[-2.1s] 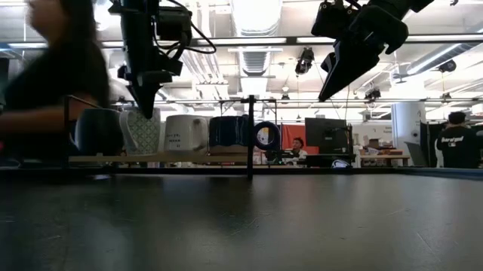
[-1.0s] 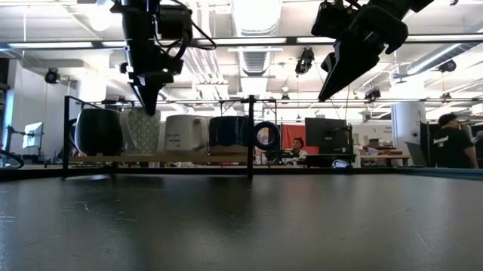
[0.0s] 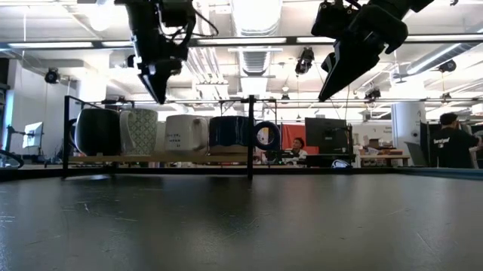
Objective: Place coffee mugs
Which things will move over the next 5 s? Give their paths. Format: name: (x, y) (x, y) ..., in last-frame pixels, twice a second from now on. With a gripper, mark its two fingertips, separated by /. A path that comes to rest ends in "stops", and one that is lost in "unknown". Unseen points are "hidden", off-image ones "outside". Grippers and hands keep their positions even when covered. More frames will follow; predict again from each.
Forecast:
left gripper: (162, 104)/(159, 103) (164, 69)/(161, 72) (155, 33)/(154, 41) (142, 72)/(143, 79) (138, 83)/(138, 89) (139, 80)/(137, 88) (133, 61)/(133, 70) (128, 41)/(128, 51) (119, 22)/(121, 34) (106, 13)/(109, 26) (110, 20)/(112, 32)
right gripper: (319, 99)/(322, 101) (324, 77)/(327, 80) (330, 70)/(332, 73) (344, 81)/(345, 85) (352, 99)/(354, 103) (356, 101)/(357, 106) (364, 72)/(364, 78) (372, 43)/(370, 50) (377, 26)/(374, 33) (377, 26)/(374, 33) (383, 17)/(377, 26)

